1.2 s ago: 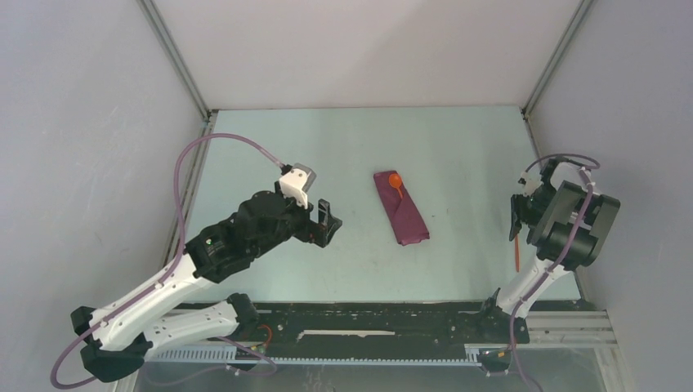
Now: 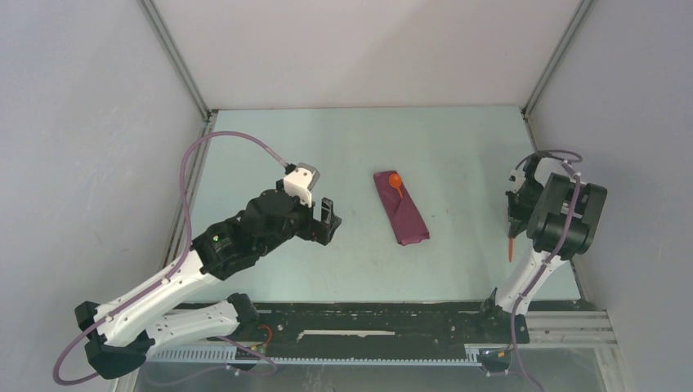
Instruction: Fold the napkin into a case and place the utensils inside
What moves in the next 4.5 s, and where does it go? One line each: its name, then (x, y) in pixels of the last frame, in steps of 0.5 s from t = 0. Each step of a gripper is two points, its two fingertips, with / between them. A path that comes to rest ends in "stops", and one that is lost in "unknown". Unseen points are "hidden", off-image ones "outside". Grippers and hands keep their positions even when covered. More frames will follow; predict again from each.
orange plastic fork: (511, 236) (458, 210) (404, 185) (389, 185) (390, 189) (390, 191) (393, 198) hidden hidden (396, 208)
robot's right gripper: (511, 236)/(511, 236) (479, 203)/(479, 203) (393, 164)/(393, 164) (391, 185)/(391, 185) (388, 184)/(388, 184) (391, 190)/(391, 190) (399, 203)/(399, 203) (399, 211)/(399, 211) (399, 213)/(399, 213) (387, 208)/(402, 202)

